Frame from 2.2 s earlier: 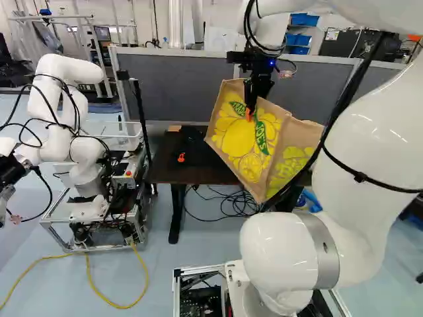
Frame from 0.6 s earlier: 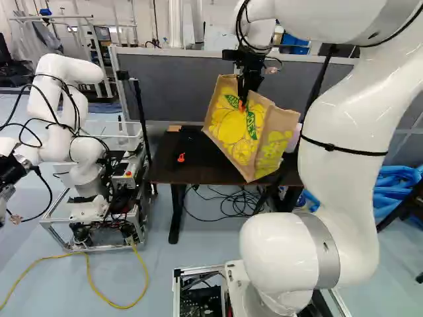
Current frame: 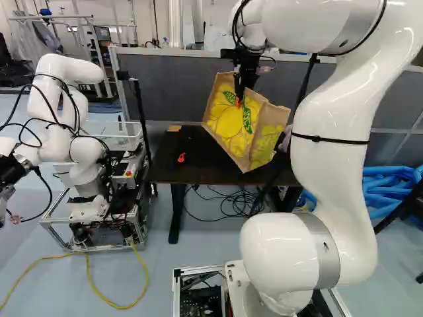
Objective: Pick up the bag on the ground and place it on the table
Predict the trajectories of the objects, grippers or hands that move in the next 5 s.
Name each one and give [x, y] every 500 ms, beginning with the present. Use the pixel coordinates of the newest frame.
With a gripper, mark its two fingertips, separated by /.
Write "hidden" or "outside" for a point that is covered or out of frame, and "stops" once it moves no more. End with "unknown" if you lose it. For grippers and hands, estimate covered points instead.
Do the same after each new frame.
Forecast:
brown and yellow shopping bag: [245, 122] [240, 121] [236, 122] [234, 126] [233, 130] [232, 135] [232, 138] stops
robot's right gripper: [239, 108]/[240, 108] [238, 106]/[239, 106] [235, 106]/[236, 106] [233, 111]/[234, 111] [232, 117]/[233, 118] [232, 122]/[233, 122] [228, 121]/[237, 121] [221, 117]/[244, 119] [222, 113]/[246, 114] [223, 107]/[248, 109] [223, 101]/[249, 103]

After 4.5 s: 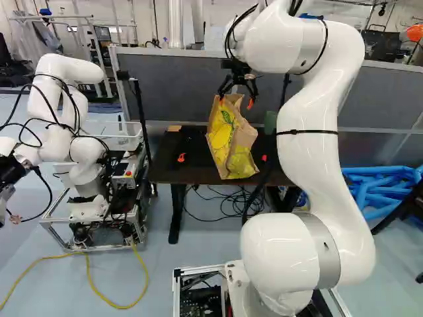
brown and yellow shopping bag: [232, 139] [232, 139] [231, 138] [229, 132] [226, 125] [224, 120] [222, 115] stops

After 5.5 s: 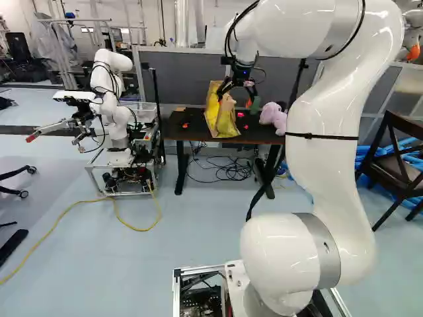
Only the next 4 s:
robot's right gripper: [221, 107]/[246, 108] [220, 111]/[244, 112] [219, 117]/[243, 117] [218, 123]/[243, 123] [218, 129]/[244, 128] [218, 134]/[245, 133] [218, 138]/[246, 138] [219, 141]/[247, 140] [219, 142]/[247, 141]

